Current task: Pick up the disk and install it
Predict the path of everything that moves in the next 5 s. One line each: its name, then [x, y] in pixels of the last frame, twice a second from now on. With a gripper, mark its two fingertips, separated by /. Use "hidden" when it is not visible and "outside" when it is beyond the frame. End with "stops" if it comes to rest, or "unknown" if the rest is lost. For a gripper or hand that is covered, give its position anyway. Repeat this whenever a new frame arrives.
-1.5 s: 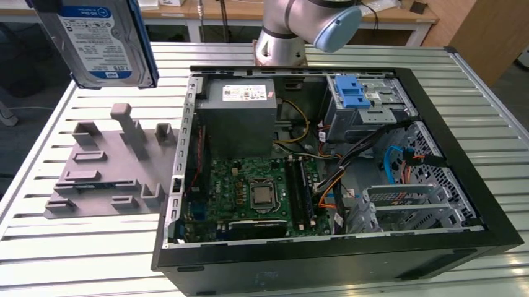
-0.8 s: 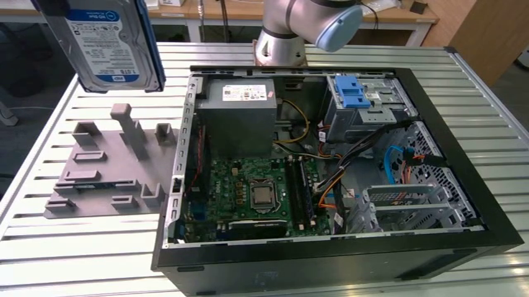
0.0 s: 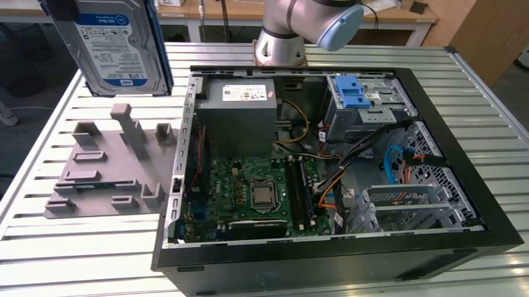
hard disk in blue caddy: [118, 45] [125, 47] [131, 49] [140, 51] [149, 53] [157, 54] [164, 54] [172, 55] [182, 55] [192, 55] [202, 55]
gripper: [83, 12]/[75, 23] [89, 14]/[81, 26] [97, 16]/[89, 27] [106, 17]/[99, 29] [115, 19]/[108, 31] [124, 20]/[117, 32] [132, 21]/[126, 34] [140, 22]/[135, 34] [150, 22]/[145, 35] [161, 23]/[157, 35] [174, 23]/[171, 35]

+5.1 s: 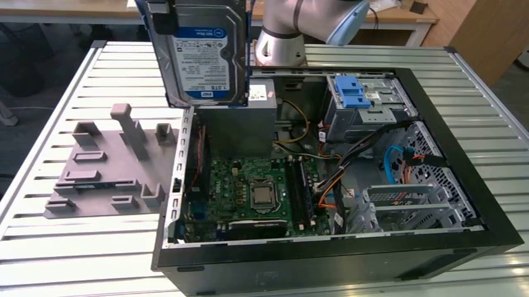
hard disk in blue caddy: [204, 55] [214, 55] [225, 56] [235, 56] [244, 56] [251, 56] [258, 57] [264, 57] [272, 58] [280, 59] [285, 60]
gripper: [176, 23]/[173, 36] [189, 24]/[187, 36] [203, 24]/[201, 36] [213, 24]/[212, 37] [220, 25]/[219, 37] [227, 25]/[227, 38] [233, 26]/[234, 38] [239, 26]/[240, 38] [247, 26]/[248, 38] [255, 28]/[256, 40] [259, 30]/[261, 42]

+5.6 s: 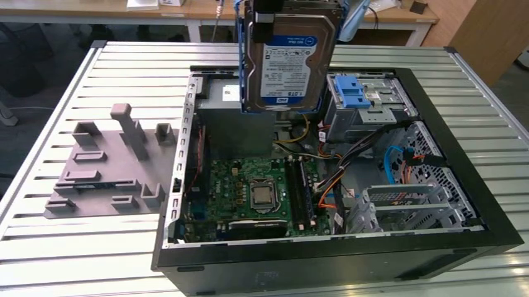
hard disk in blue caddy: [288, 61] [291, 62] [293, 64] [295, 66] [302, 72] [308, 77] [313, 81] [319, 83] [325, 86] [331, 93] [337, 101]
gripper: [262, 30]/[264, 43] [264, 31]/[266, 44] [266, 32]/[268, 45] [267, 36]/[269, 49] [270, 42]/[273, 56] [277, 49]/[280, 63] [291, 51]/[294, 65] [296, 51]/[299, 65] [298, 56]/[302, 71] [300, 65]/[304, 81] [303, 74]/[308, 91]

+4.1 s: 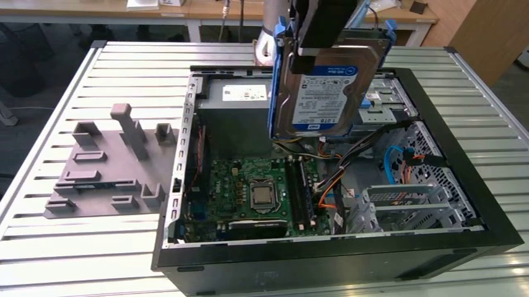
hard disk in blue caddy: [326, 87] [332, 94] [338, 102] [343, 110] [347, 115] [350, 119] [354, 124] [358, 128] [361, 131] [363, 133] [366, 136]
gripper: [298, 58]/[302, 73] [301, 67]/[305, 83] [304, 76]/[309, 93] [312, 82]/[317, 100] [318, 89]/[323, 107] [320, 93]/[326, 111] [324, 94]/[329, 113] [329, 100]/[334, 119] [331, 103]/[337, 122] [332, 105]/[337, 124] [336, 108]/[342, 127]

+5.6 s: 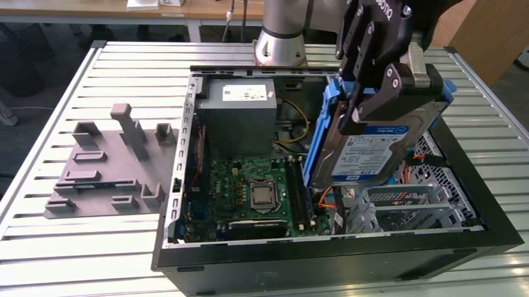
hard disk in blue caddy: [374, 139] [381, 141] [385, 143] [388, 143] [391, 143] [395, 144] [399, 144] [404, 145] [408, 145] [412, 146] [417, 146]
gripper: [345, 111]/[351, 130] [350, 114]/[357, 134] [355, 115]/[362, 135] [358, 115]/[365, 135] [361, 116]/[369, 135] [365, 116]/[373, 136] [370, 117]/[378, 136] [373, 118]/[382, 137] [378, 119]/[387, 138] [384, 119]/[393, 138] [389, 119]/[398, 139]

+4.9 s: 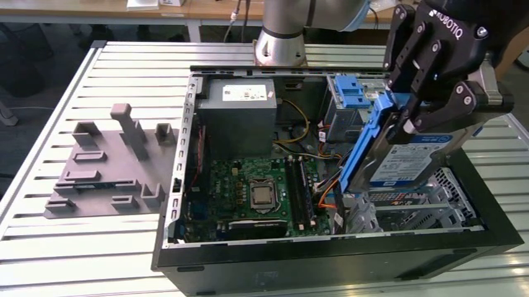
hard disk in blue caddy: [417, 146] [421, 146] [424, 147] [428, 147] [432, 148] [436, 148] [439, 149] [442, 149] [443, 150] stops
gripper: [388, 119]/[397, 139] [393, 120]/[402, 139] [397, 121]/[406, 140] [401, 121]/[411, 140] [405, 122]/[415, 141] [410, 122]/[420, 141] [413, 123]/[423, 142] [415, 124]/[426, 142] [417, 125]/[428, 143] stops

